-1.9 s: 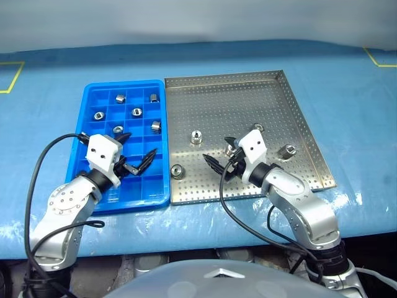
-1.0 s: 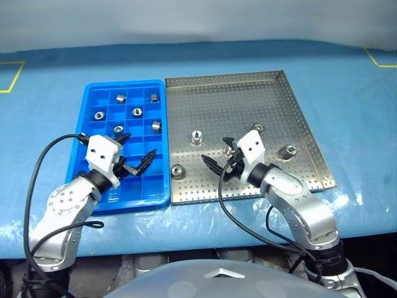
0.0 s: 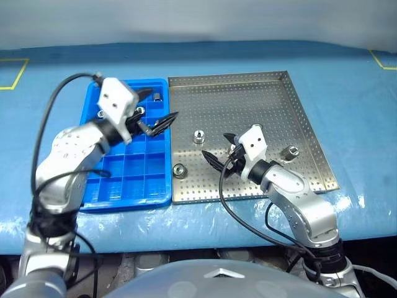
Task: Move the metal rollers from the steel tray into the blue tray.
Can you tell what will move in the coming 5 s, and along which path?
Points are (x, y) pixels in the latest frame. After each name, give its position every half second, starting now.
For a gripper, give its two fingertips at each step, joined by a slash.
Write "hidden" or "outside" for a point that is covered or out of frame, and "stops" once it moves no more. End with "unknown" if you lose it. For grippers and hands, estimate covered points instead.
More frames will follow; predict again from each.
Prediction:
metal roller: (199, 137) (193, 137) (186, 138) (168, 102) (113, 116) (93, 134) (89, 145) (87, 155) (97, 147) stops
metal roller: (180, 171) (175, 172) (170, 174) (167, 174) (179, 170) (180, 170) (176, 172) (174, 172) (181, 171) stops
metal roller: (234, 150) (230, 149) (224, 147) (220, 147) (235, 150) hidden hidden hidden (238, 150) stops
metal roller: (256, 130) (252, 128) (246, 126) (241, 125) (257, 130) (259, 130) (254, 128) (250, 127) (261, 130) (263, 131) (264, 132)
metal roller: (290, 153) (284, 150) (277, 146) (273, 144) (289, 152) (291, 153) (285, 150) (281, 148) (292, 154) (294, 155) (295, 156)
left gripper: (153, 89)/(179, 112) (184, 113)/(193, 137) (187, 128)/(190, 145) (171, 95)/(178, 107) (110, 111)/(122, 115) (102, 115)/(119, 119) (122, 102)/(146, 112) (136, 102)/(166, 118) (125, 136)/(156, 151) (140, 150)/(165, 169) (142, 157)/(164, 178)
right gripper: (202, 150)/(223, 134) (205, 149)/(228, 135) (206, 148)/(230, 135) (199, 146)/(223, 132) (175, 142)/(196, 124) (172, 150)/(191, 128) (181, 160)/(196, 135) (179, 172)/(190, 144) (172, 183)/(176, 154) (174, 181)/(178, 153) (177, 178)/(182, 153)

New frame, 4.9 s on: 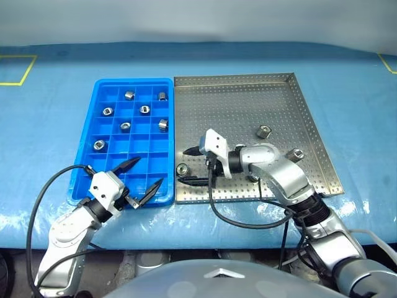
metal roller: (100, 145) (100, 145) (100, 145) (102, 144) (107, 141) hidden hidden hidden (79, 159) (76, 162) (72, 164)
metal roller: (182, 170) (185, 166) (187, 150) (172, 130) (144, 131) (146, 136) (149, 141) hidden hidden hidden hidden
metal roller: (239, 151) (239, 151) (239, 151) (242, 151) (247, 153) (246, 153) (246, 153) (234, 150) (223, 147) (202, 123) (181, 100)
metal roller: (254, 175) hidden hidden (258, 176) (263, 178) hidden hidden (252, 172) (241, 169) hidden hidden
metal roller: (264, 132) (264, 132) (264, 132) hidden (272, 135) (272, 135) (272, 135) hidden (244, 125) (241, 124) (237, 123)
metal roller: (295, 156) (295, 156) (295, 156) (298, 158) (302, 161) (302, 161) (302, 161) hidden (277, 145) (273, 143) (269, 142)
left gripper: (141, 157)/(164, 178) (145, 158)/(166, 181) (142, 156)/(164, 178) (125, 152)/(153, 171) (114, 149)/(146, 166) (126, 134)/(157, 154) (137, 120)/(168, 141) (173, 108)/(194, 132) (212, 122)/(221, 146) (193, 106)/(205, 124) (173, 91)/(189, 103)
right gripper: (177, 179)/(182, 153) (178, 172)/(182, 154) (178, 155)/(183, 142) (162, 134)/(169, 121) (138, 133)/(145, 119) (152, 118)/(166, 101) (166, 104)/(187, 84) (204, 126)/(228, 107) (219, 163)/(243, 145) (210, 158)/(233, 140) (201, 153)/(224, 135)

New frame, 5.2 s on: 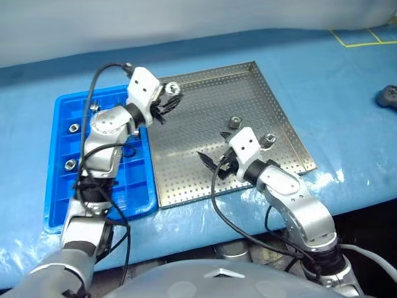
metal roller: (71, 165) (100, 143) (107, 140) (104, 142) hidden (78, 164) (64, 175) (61, 178) hidden hidden (110, 142)
metal roller: hidden (143, 143) (149, 140) (146, 142) hidden (120, 152) (108, 160) (106, 161) (121, 154) (145, 142) (151, 140)
metal roller: (172, 90) (105, 124) (108, 153) (121, 158) hidden (96, 178) (85, 188) (82, 190) hidden hidden (124, 160)
metal roller: hidden hidden (263, 177) (260, 175) hidden (236, 166) (225, 163) (227, 146) (185, 129) (115, 130) (98, 165)
metal roller: (235, 122) (265, 132) (271, 134) (268, 133) (257, 129) (239, 124) (224, 120) (221, 120) (238, 124) (265, 132) (271, 135)
metal roller: (267, 141) (296, 156) (301, 160) (298, 158) (288, 151) (270, 142) (257, 136) (254, 135) (270, 143) (296, 156) (302, 160)
left gripper: (166, 84)/(182, 94) (95, 124)/(119, 125) (100, 152)/(119, 154) (112, 156)/(129, 158) (172, 107)/(192, 130) (228, 137)/(230, 166) (227, 151)/(225, 179) (230, 137)/(230, 156) (182, 120)/(193, 133) (104, 124)/(128, 127) (90, 161)/(109, 159)
right gripper: (197, 151)/(220, 133) (145, 156)/(158, 125) (133, 167)/(143, 134) (144, 163)/(158, 133) (198, 154)/(218, 132) (230, 170)/(257, 158) (237, 170)/(265, 159) (233, 164)/(261, 153) (196, 156)/(219, 136) (146, 151)/(159, 122) (128, 163)/(140, 129)

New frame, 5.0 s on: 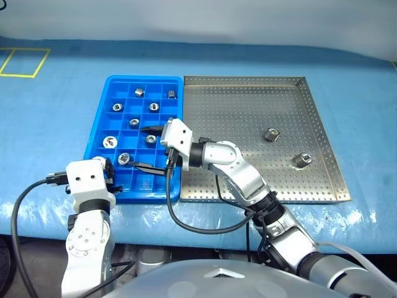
metal roller: (110, 142) (108, 143) (99, 142) (86, 150) (89, 148) (91, 147) (98, 143) stops
metal roller: (151, 140) (149, 141) hidden (129, 145) (132, 144) (133, 143) (140, 141) stops
metal roller: (124, 160) (123, 160) hidden (107, 170) (110, 168) (112, 167) hidden (119, 162) stops
metal roller: (98, 165) hidden (91, 189) (85, 194) (87, 192) (88, 191) (94, 186) stops
metal roller: (271, 135) (270, 133) (261, 130) hidden hidden hidden (164, 110) (162, 135) (159, 148) (154, 150) (154, 147)
metal roller: (302, 160) (300, 159) (292, 154) (280, 147) (284, 148) (285, 149) (293, 153) (296, 155) (294, 155) (293, 155) (296, 157)
left gripper: (90, 161)/(109, 159) (89, 175)/(107, 174) (126, 115)/(163, 117) (187, 127)/(212, 143) (196, 134)/(220, 155) (191, 131)/(216, 150) (145, 130)/(176, 143) (140, 142)/(171, 156) (145, 151)/(173, 165) (145, 158)/(172, 173) (140, 167)/(168, 183)
right gripper: (128, 163)/(140, 129) (133, 159)/(145, 126) (191, 120)/(216, 104) (218, 113)/(251, 109) (233, 116)/(263, 115) (236, 116)/(254, 114) (171, 115)/(185, 106) (154, 140)/(166, 129) (151, 153)/(163, 141) (146, 155)/(158, 143) (145, 152)/(158, 140)

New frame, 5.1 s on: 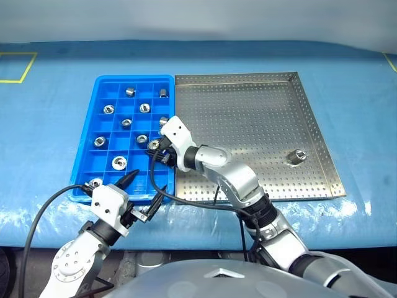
metal roller: (100, 142) (103, 140) (91, 148) (89, 148) (91, 148) (96, 144) (101, 141) (106, 140) (110, 140) (97, 144) (91, 151)
metal roller: (142, 140) (145, 138) (133, 143) (131, 144) (133, 144) (138, 142) (142, 140) (147, 138) (150, 138) (140, 141) (132, 143)
metal roller: (119, 163) (122, 161) (112, 166) (111, 166) (112, 166) (116, 163) (121, 160) (125, 157) (128, 157) hidden hidden
metal roller: (96, 184) (98, 181) (87, 191) (87, 192) (88, 191) (92, 187) (96, 183) (100, 181) (102, 181) hidden hidden
metal roller: (154, 147) (160, 161) (154, 163) hidden hidden hidden hidden hidden hidden (161, 161) (153, 161)
metal roller: (297, 157) (297, 157) hidden hidden (261, 150) (203, 156) (144, 163) (135, 173) (144, 180) (138, 185) (131, 188)
left gripper: (139, 169)/(167, 184) (148, 160)/(176, 178) (170, 148)/(195, 168) (178, 148)/(202, 170) (169, 154)/(194, 175) (139, 165)/(168, 182) (110, 176)/(143, 189) (111, 175)/(145, 188) (126, 164)/(159, 179) (135, 124)/(167, 141) (139, 127)/(166, 142)
right gripper: (145, 151)/(158, 140) (159, 139)/(180, 121) (261, 116)/(295, 119) (271, 133)/(295, 134) (251, 147)/(267, 143) (195, 159)/(208, 149) (139, 171)/(149, 155) (130, 181)/(139, 158) (138, 184)/(146, 153) (181, 133)/(203, 115) (205, 148)/(228, 133)

